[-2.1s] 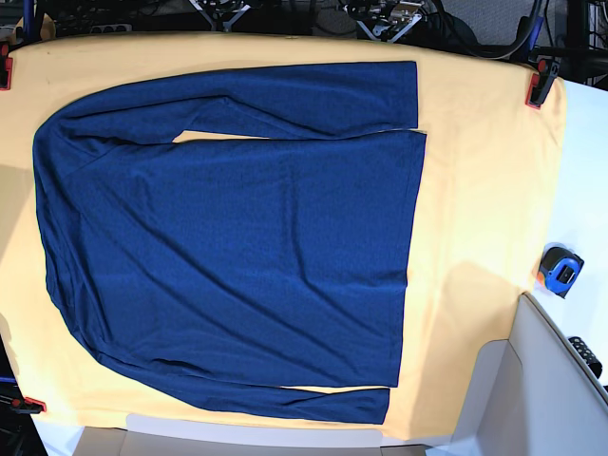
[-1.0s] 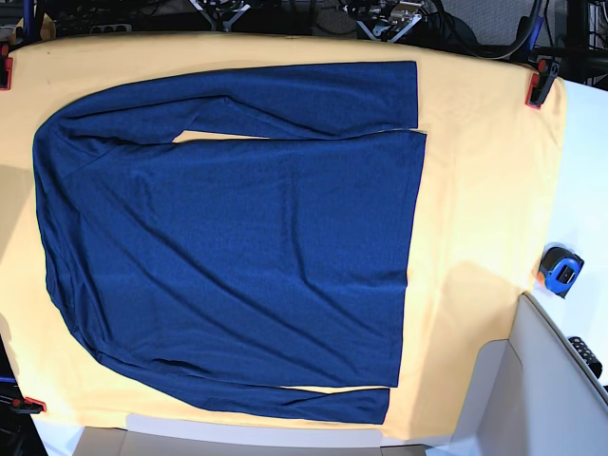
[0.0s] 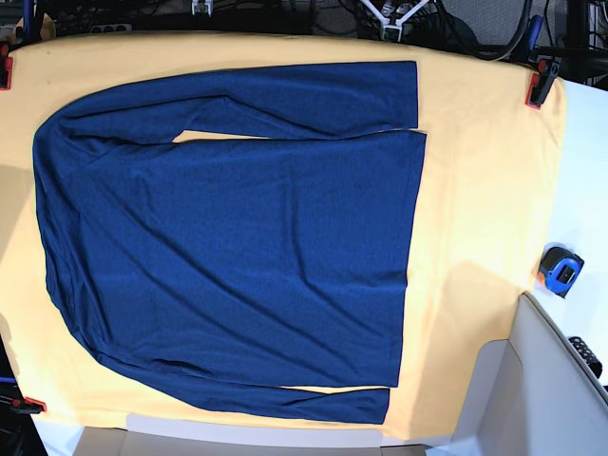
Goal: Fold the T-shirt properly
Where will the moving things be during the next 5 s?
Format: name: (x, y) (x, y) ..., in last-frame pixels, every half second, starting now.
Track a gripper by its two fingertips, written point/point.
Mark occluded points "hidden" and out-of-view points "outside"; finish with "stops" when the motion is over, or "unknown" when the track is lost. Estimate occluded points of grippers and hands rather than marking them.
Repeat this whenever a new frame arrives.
robot's left gripper: (385, 4)/(385, 4) (412, 6)/(412, 6) (421, 37)/(421, 37) (419, 53)/(409, 49) (418, 67)/(408, 63) (417, 69)/(407, 66) (411, 68)/(400, 65) (409, 67)/(398, 63) (408, 56)/(398, 52) (399, 45)/(389, 42) (389, 43)/(380, 40)
robot's right gripper: outside outside outside (129, 54)/(126, 53) (59, 97)/(58, 85) (56, 87)/(60, 73) (56, 117)/(58, 102) (73, 123)/(76, 109) (76, 112)/(78, 107) (88, 103)/(90, 98) (94, 95)/(94, 95)

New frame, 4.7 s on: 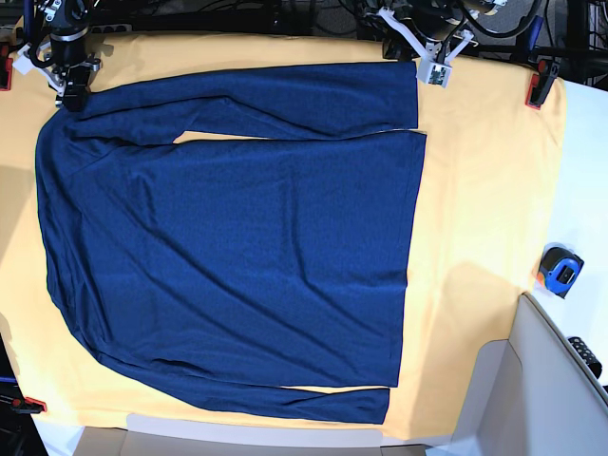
dark blue long-sleeved T-shirt: (235, 238) (235, 238) (235, 238) (235, 238) (235, 238) (235, 238) (235, 239) (234, 240) (234, 243) (234, 253) (234, 263)
robot's left gripper: (393, 44)/(383, 41) (387, 46)/(378, 44) (394, 50)/(384, 49) (439, 80)/(426, 86) (436, 73)/(425, 81) (399, 57)/(389, 64) (395, 64)/(395, 64) (390, 80)/(389, 80) (388, 110)/(388, 110) (393, 164)/(393, 164) (402, 190)/(402, 191)
robot's right gripper: (93, 97)/(93, 97) (94, 95)/(95, 95) (95, 95)/(96, 94) (94, 96)/(94, 96) (93, 98)/(94, 98) (93, 99)/(93, 98) (93, 99)/(93, 98) (99, 97)/(99, 96) (82, 133)/(82, 132) (75, 190)/(75, 190) (89, 204)/(89, 203)

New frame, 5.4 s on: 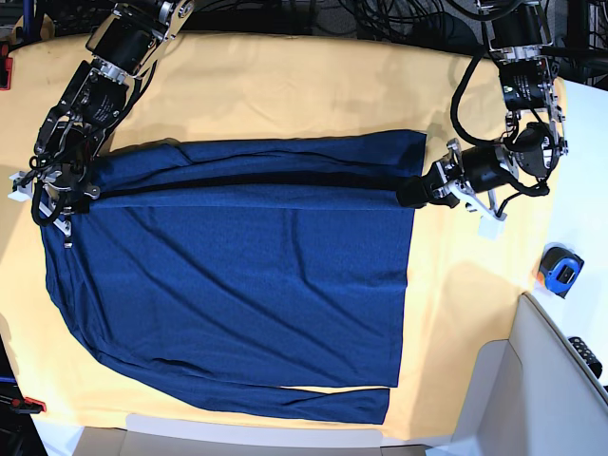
robot's left gripper: (402, 192)/(402, 192) (403, 191)/(402, 192) (406, 189)/(399, 193) (406, 187)/(399, 191) (402, 175)/(395, 179) (401, 174)/(395, 179) (402, 175)/(395, 179) (401, 175)/(395, 179) (402, 175)/(395, 179) (407, 161)/(399, 166) (423, 150)/(413, 156)
robot's right gripper: (88, 209)/(88, 208) (100, 207)/(100, 206) (106, 223)/(103, 196) (109, 226)/(113, 196) (72, 179)/(83, 147) (58, 180)/(69, 149) (57, 196)/(66, 166) (60, 208)/(67, 176) (63, 217)/(70, 186) (71, 179)/(71, 178) (72, 175)/(72, 174)

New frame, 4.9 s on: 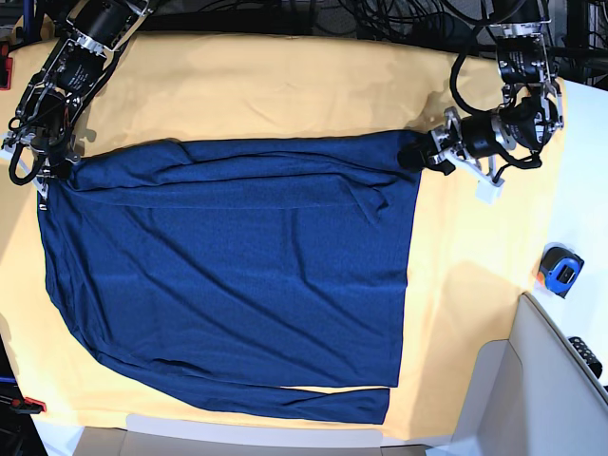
dark blue long-sleeved T-shirt: (235, 271) (235, 271) (235, 271) (235, 270) (233, 258) (231, 242) (229, 226) (227, 215) (226, 204) (225, 197) (222, 197)
robot's left gripper: (416, 150)/(406, 155) (433, 138)/(424, 145) (417, 137)/(409, 144) (414, 137)/(413, 137) (424, 132)/(423, 132) (442, 112)/(441, 112) (440, 88)/(440, 89) (441, 67)/(440, 67) (440, 56)/(439, 56) (438, 52)/(437, 52) (435, 68)/(435, 68)
robot's right gripper: (71, 177)/(71, 175) (71, 174)/(72, 173) (72, 172)/(72, 171) (71, 166)/(71, 165) (61, 148)/(61, 147) (54, 125)/(54, 124) (53, 102)/(53, 100) (52, 77)/(52, 76) (51, 67)/(51, 66) stops

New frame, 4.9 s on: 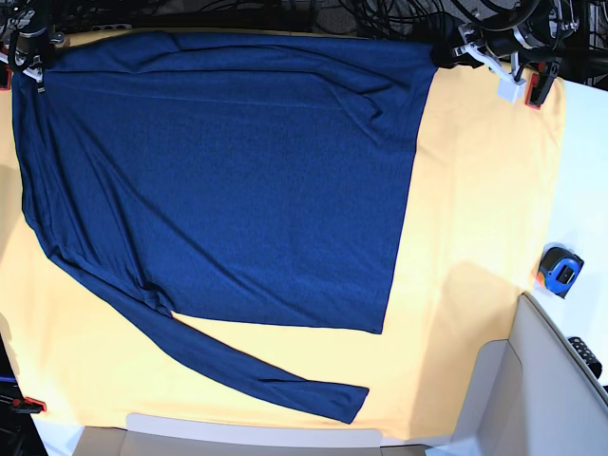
dark blue long-sleeved T-shirt: (222, 194) (219, 211) (221, 222) (221, 227) (220, 230) (222, 235) stops
robot's left gripper: (436, 57)/(435, 57) (438, 120)/(437, 120) (442, 153)/(441, 153) (444, 161)/(443, 161) (444, 160)/(444, 160) (445, 163)/(444, 163) (442, 180)/(442, 180) (446, 183)/(440, 186) (448, 182)/(441, 185) (447, 174)/(440, 177) (446, 175)/(440, 178)
robot's right gripper: (49, 60)/(49, 59) (63, 124)/(63, 123) (86, 162)/(86, 161) (71, 165)/(71, 164) (53, 138)/(53, 136) (59, 182)/(59, 181) (69, 183)/(69, 182) (75, 183)/(75, 173) (80, 193)/(82, 168) (53, 202)/(53, 177) (8, 226)/(8, 201)

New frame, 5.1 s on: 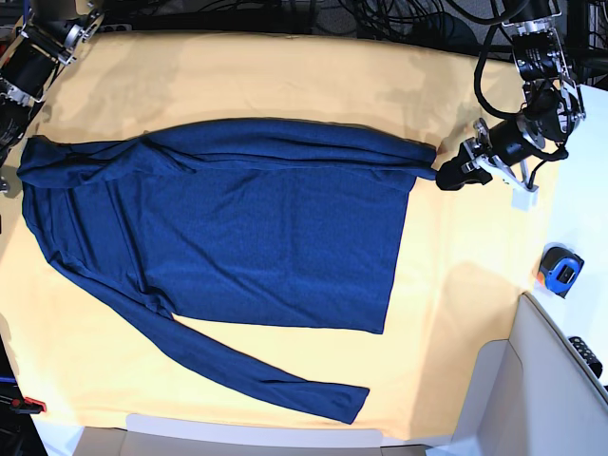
robot's left gripper: (446, 175)/(440, 178) (446, 175)/(440, 178) (445, 170)/(439, 173) (445, 169)/(439, 172) (445, 169)/(439, 172) (445, 169)/(439, 172) (445, 169)/(439, 172) (441, 144)/(433, 150) (426, 147)/(418, 153) (407, 150)/(406, 151) (425, 137)/(424, 137)
robot's right gripper: outside (39, 166)/(46, 143) (29, 150)/(37, 128) (50, 158)/(57, 135) (40, 158)/(45, 135) (45, 171)/(48, 149) (48, 158)/(49, 155) (49, 157)/(49, 155) (49, 157)/(49, 155) (50, 157)/(50, 155) (51, 143)/(51, 140)

